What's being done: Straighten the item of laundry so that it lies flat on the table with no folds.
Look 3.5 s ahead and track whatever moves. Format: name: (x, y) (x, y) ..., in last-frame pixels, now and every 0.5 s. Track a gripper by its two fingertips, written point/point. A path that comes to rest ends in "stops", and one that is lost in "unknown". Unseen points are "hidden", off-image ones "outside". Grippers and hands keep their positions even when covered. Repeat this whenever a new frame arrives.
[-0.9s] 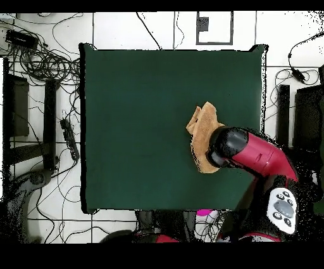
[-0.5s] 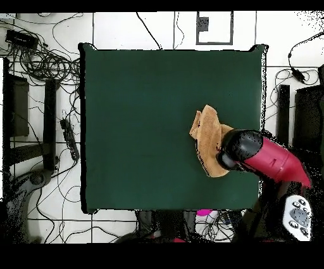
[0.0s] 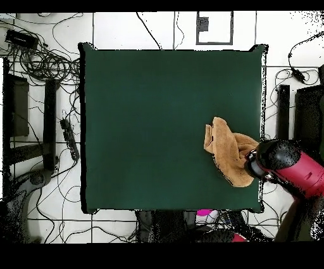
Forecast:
orange towel: (231, 153) (231, 153) (226, 151) (220, 148) (218, 145) (216, 132) (209, 119) (207, 113)
gripper: (254, 167)/(254, 167) (253, 169)/(253, 169) (243, 162)/(243, 162) (224, 147)/(224, 148) (219, 139)/(219, 139) (215, 123)/(215, 123) (204, 105)/(204, 105) (204, 97)/(204, 97)

